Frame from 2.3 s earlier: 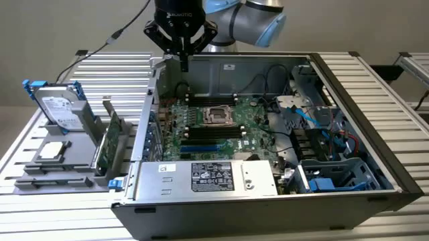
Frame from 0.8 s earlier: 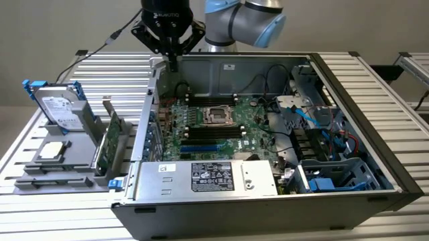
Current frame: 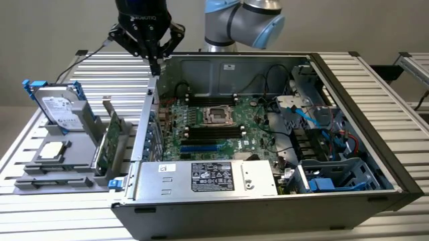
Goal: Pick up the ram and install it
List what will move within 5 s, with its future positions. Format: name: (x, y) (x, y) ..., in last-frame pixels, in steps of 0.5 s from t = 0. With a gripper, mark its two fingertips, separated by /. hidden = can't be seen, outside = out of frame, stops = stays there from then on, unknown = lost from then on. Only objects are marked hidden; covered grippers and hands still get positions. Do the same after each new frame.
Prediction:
gripper: (157, 72)/(156, 72) (146, 76)/(145, 76) (133, 79)/(133, 79) (121, 83)/(120, 83) (107, 87)/(107, 87) (94, 91)/(94, 91) (81, 96)/(81, 96) (68, 102)/(67, 102) (56, 108)/(56, 108) (46, 112)/(46, 112) (36, 118)/(36, 118)

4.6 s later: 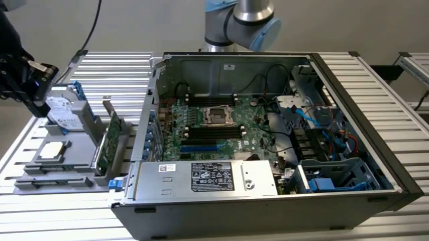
gripper: (44, 114)/(44, 114) (35, 119)/(34, 119) (28, 122)/(28, 122) (28, 122)/(28, 122) (28, 122)/(28, 122) (28, 122)/(28, 122) (29, 124)/(28, 124) (29, 125)/(29, 125) (29, 126)/(29, 126) stops

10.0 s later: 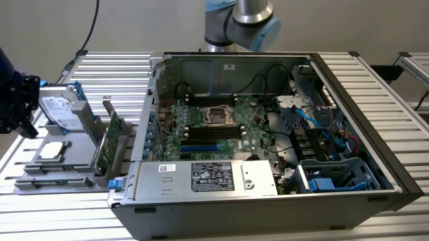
gripper: (31, 136)/(30, 136) (31, 137)/(30, 137) (31, 138)/(31, 138) (31, 138)/(31, 139) (31, 138)/(30, 139) (31, 138)/(30, 139) (32, 136)/(29, 142) (34, 136)/(29, 145) (37, 139)/(32, 148) (39, 142)/(34, 151) (40, 145)/(35, 154)

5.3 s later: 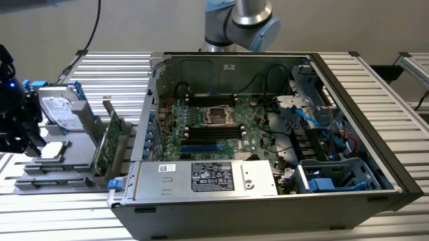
gripper: (40, 147)/(35, 156) (41, 151)/(36, 159) (42, 154)/(38, 163) (44, 158)/(40, 167) (46, 161)/(42, 170) (48, 165)/(44, 174) (50, 168)/(46, 176) (51, 170)/(48, 179) (53, 173)/(51, 182) (56, 175)/(53, 184) (58, 177)/(55, 186)

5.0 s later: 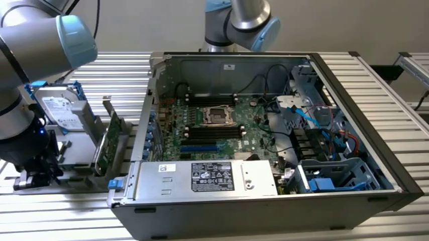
green RAM stick: (54, 182) (54, 182) (54, 182) (54, 182) (54, 182) (54, 182) (54, 182) (54, 182) (53, 181) (48, 176) (43, 171)
gripper: (58, 177)/(55, 186) (60, 178)/(57, 187) (60, 179)/(58, 187) (61, 179)/(58, 188) (61, 179)/(58, 188) (61, 180)/(59, 187) (60, 183)/(60, 184) (60, 183)/(60, 184) (60, 182)/(59, 184) (55, 177)/(54, 179) (50, 172)/(49, 174)

